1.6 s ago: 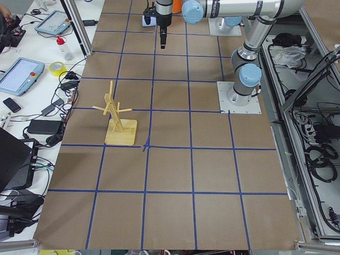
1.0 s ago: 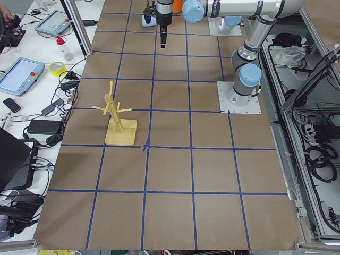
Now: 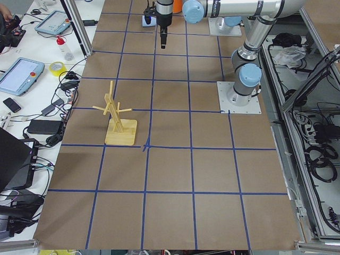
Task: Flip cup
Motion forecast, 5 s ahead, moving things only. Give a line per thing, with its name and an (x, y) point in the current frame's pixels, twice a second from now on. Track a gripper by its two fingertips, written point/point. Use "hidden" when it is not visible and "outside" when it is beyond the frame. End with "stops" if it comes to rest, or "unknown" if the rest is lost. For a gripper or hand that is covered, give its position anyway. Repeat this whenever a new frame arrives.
light blue cup: (149, 21) (149, 21) (149, 21) (149, 21) (149, 21) (149, 21) (149, 21) (148, 23) (148, 30) (147, 38) (146, 47)
robot's left gripper: (163, 49)/(163, 38) (163, 50)/(163, 39) (163, 50)/(163, 39) (163, 50)/(163, 39) (163, 50)/(163, 39) (163, 50)/(163, 39) (163, 49)/(163, 39) (163, 49)/(162, 39) (162, 50)/(162, 39) (160, 58)/(159, 48) (160, 60)/(159, 49)
robot's right gripper: outside (143, 7)/(144, 0) (143, 18)/(143, 11) (143, 22)/(144, 15) (145, 25)/(146, 18) (145, 27)/(145, 20) (145, 27)/(145, 22) (144, 24)/(144, 22) (146, 34)/(144, 31) (148, 47)/(145, 45) (149, 56)/(145, 55)

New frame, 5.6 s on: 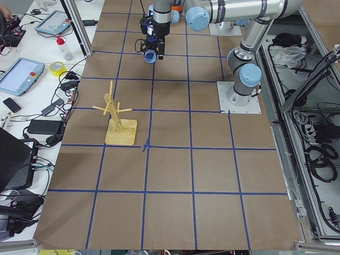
robot's left gripper: (161, 60)/(160, 49) (158, 61)/(157, 51) (159, 61)/(158, 50) (158, 61)/(157, 50) (154, 62)/(154, 50) (151, 58)/(151, 44) (150, 56)/(150, 42) (150, 59)/(149, 45) (149, 62)/(149, 49) (149, 60)/(149, 50) (146, 56)/(146, 52)
robot's right gripper: (153, 61)/(147, 60) (155, 61)/(146, 60) (156, 58)/(144, 56) (157, 43)/(145, 40) (156, 20)/(148, 15) (160, 4)/outside outside outside outside outside outside

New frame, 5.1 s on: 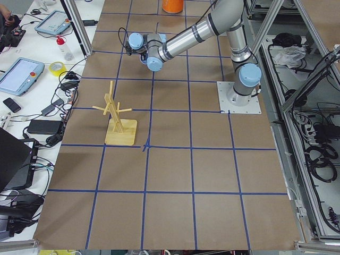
light blue cup: (146, 57) (144, 59) (143, 61) (142, 63) (142, 64) (141, 65) (141, 66) (139, 64) (138, 62) (133, 65) (126, 73)
robot's left gripper: (145, 54)/(145, 51) (134, 54)/(134, 54) (132, 57)/(132, 52) (132, 62)/(135, 51) (138, 65)/(142, 53) (142, 65)/(144, 57) (143, 63)/(144, 59) (142, 61)/(142, 59) (142, 60)/(142, 60) (130, 57)/(130, 56) (120, 70)/(120, 69)

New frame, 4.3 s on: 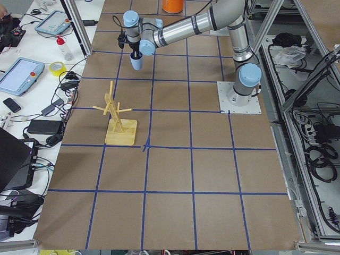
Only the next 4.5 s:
light blue cup: (137, 61) (130, 69) (123, 77) (121, 82) (123, 84) (125, 86) stops
robot's left gripper: (138, 59)/(138, 58) (123, 61)/(123, 61) (120, 76)/(120, 75) (122, 81)/(122, 80) (127, 83)/(127, 82) (128, 84)/(129, 80) (131, 73)/(132, 62) (146, 55)/(145, 44) (155, 50)/(155, 39) (157, 42)/(158, 32)

